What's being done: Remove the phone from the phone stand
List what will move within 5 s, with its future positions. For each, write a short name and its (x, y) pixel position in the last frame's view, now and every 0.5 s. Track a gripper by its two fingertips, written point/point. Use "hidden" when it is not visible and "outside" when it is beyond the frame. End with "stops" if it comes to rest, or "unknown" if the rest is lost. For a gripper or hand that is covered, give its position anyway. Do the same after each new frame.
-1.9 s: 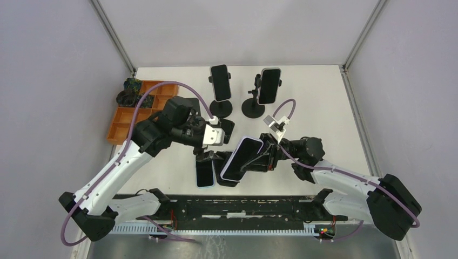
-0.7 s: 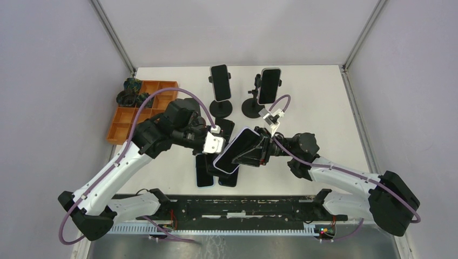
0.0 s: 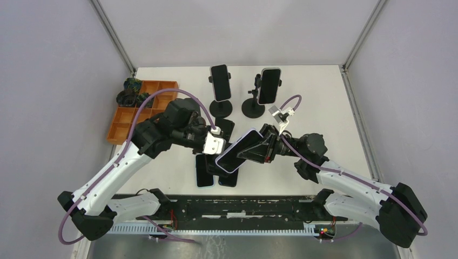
phone in lavender case: (240, 151) (243, 150) (243, 148) (247, 171) (240, 198) (233, 205) stops
black folding phone stand: (220, 162) (223, 160) (223, 158) (222, 163) (221, 165) (222, 162) (229, 152) (240, 146) (252, 142) (259, 142) (262, 136)
robot's left gripper: (225, 146)/(224, 148) (227, 144)/(226, 146) (228, 142)/(228, 145) (223, 149)/(223, 152) (220, 151)/(219, 154) (221, 149)/(220, 151) (232, 136)/(231, 138) (234, 129)/(231, 146) (226, 122)/(225, 146) (216, 115)/(220, 138) (213, 114)/(219, 136)
robot's right gripper: (237, 153)/(236, 150) (240, 151)/(239, 149) (241, 150)/(241, 148) (243, 142)/(241, 139) (244, 137)/(244, 134) (247, 148)/(252, 137) (241, 158)/(240, 149) (237, 148)/(237, 148) (254, 142)/(254, 142) (260, 140)/(260, 140) (261, 137)/(271, 131)

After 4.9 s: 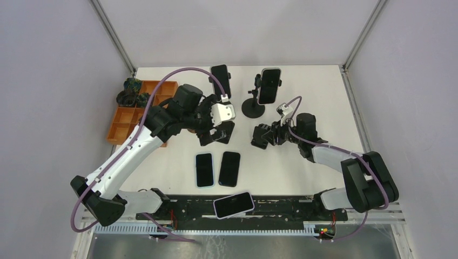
phone in lavender case: (233, 205) (233, 205) (233, 205) (233, 205) (232, 205) (232, 193) (239, 165) (251, 162) (252, 168) (248, 170) (242, 170)
robot's left gripper: (214, 115)/(220, 137) (198, 108)/(209, 127) (198, 108)/(209, 126) (198, 108)/(209, 126) (197, 107)/(208, 126) (197, 106)/(207, 126) (196, 105)/(207, 124) (196, 105)/(207, 124) (196, 104)/(207, 124) (196, 104)/(207, 123) (195, 100)/(207, 120)
robot's right gripper: (262, 136)/(268, 132) (247, 164)/(256, 146) (247, 211)/(241, 189) (245, 214)/(238, 193) (241, 211)/(236, 190) (240, 209)/(237, 192) (242, 171)/(251, 156) (260, 176)/(273, 169) (249, 177)/(266, 169) (247, 165)/(264, 159) (247, 177)/(259, 172)

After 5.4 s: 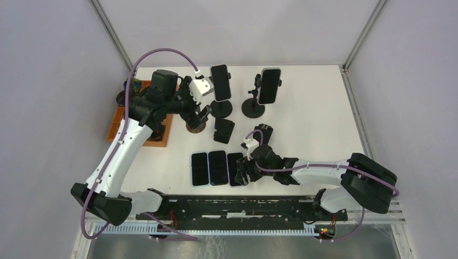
phone in clear case: (220, 82) (220, 82) (220, 82) (220, 82) (222, 83) (222, 82) (218, 91) (214, 116) (213, 129) (215, 136) (224, 144)
black round-base clamp stand: (220, 96) (220, 96) (220, 96) (220, 96) (220, 96) (220, 94) (220, 102) (216, 128) (213, 141) (215, 148) (223, 158)
robot's left gripper: (195, 100)/(208, 118) (190, 86)/(205, 100) (203, 81)/(218, 89) (211, 77)/(220, 82) (216, 80)/(221, 83) (215, 74)/(218, 76) (212, 78)/(213, 81) (207, 110)/(209, 113) (207, 121)/(208, 124) (207, 120)/(209, 132) (203, 121)/(205, 141)
robot's right gripper: (235, 179)/(246, 173) (232, 174)/(246, 163) (245, 152)/(261, 141) (244, 154)/(258, 142) (243, 154)/(258, 143) (241, 152)/(255, 140) (234, 122)/(248, 108) (218, 116)/(228, 100) (215, 126)/(219, 115) (214, 124)/(215, 122) (230, 128)/(230, 127)

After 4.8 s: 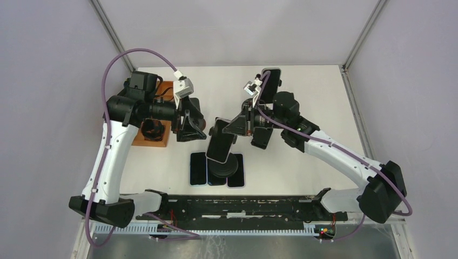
phone in clear case: (222, 140) (227, 153) (222, 148) (215, 151) (211, 153) (209, 150) (209, 148) (206, 150) (203, 152) (205, 152) (215, 148)
black round-base clamp stand: (223, 154) (224, 167) (218, 162) (214, 165) (210, 167) (206, 163) (204, 159) (201, 155) stops
robot's left gripper: (204, 118)/(207, 136) (206, 132)/(207, 150) (209, 138)/(207, 159) (213, 137)/(209, 159) (215, 140)/(210, 162) (214, 145)/(207, 167) (213, 140)/(211, 155) (213, 145)/(211, 151) (210, 151)/(208, 157) stops
robot's right gripper: (223, 129)/(224, 128) (234, 137)/(234, 136) (226, 138)/(226, 137) (217, 137)/(218, 136) (211, 137)/(211, 135) (211, 135)/(211, 133) (211, 131)/(211, 129) (209, 132)/(208, 130) (208, 145)/(206, 138) (209, 140)/(209, 138) (221, 133)/(221, 131)

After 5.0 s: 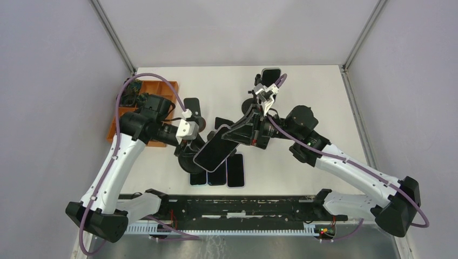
phone in clear case: (216, 148) (222, 152) (221, 155) (216, 157) (217, 161) (215, 163) (214, 165) (217, 163) (220, 150) (235, 139) (257, 175)
black round-base clamp stand: (200, 155) (209, 160) (211, 164) (210, 165) (210, 158) (208, 159) (207, 160) (208, 159) (203, 159) (200, 166) (201, 160)
robot's left gripper: (209, 149)/(208, 155) (210, 143)/(207, 162) (217, 139)/(213, 161) (219, 147)/(215, 162) (217, 153)/(217, 153) (215, 157)/(214, 157) (213, 157)/(213, 157) (214, 157)/(214, 157) (208, 165)/(208, 166) (203, 169)/(203, 170) (206, 161)/(206, 162)
robot's right gripper: (222, 133)/(223, 131) (227, 133)/(227, 131) (219, 136)/(219, 134) (210, 133)/(209, 132) (211, 138)/(210, 136) (219, 152)/(217, 142) (208, 153)/(208, 151) (213, 147)/(213, 145) (220, 134)/(220, 133) (235, 123)/(235, 122) (251, 162)/(252, 161)

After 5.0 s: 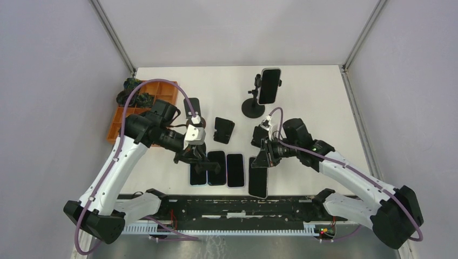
black round-base clamp stand: (201, 160) (201, 160) (201, 160) (206, 145) (220, 98) (224, 82) (215, 86) stops
robot's left gripper: (206, 161)/(206, 162) (207, 161)/(207, 162) (207, 161)/(207, 162) (212, 148)/(212, 148) (232, 91)/(232, 92) (230, 72)/(230, 72) (220, 73)/(220, 73) (218, 78)/(219, 79) (211, 80)/(215, 82) (194, 82)/(204, 88) (178, 73)/(193, 80)
robot's right gripper: (252, 165)/(253, 164) (252, 162)/(253, 161) (249, 153)/(259, 149) (251, 140)/(264, 134) (258, 135)/(272, 128) (262, 129)/(278, 125) (266, 123)/(282, 121) (274, 106)/(290, 106) (271, 89)/(286, 89) (267, 82)/(281, 81) (262, 81)/(267, 80)

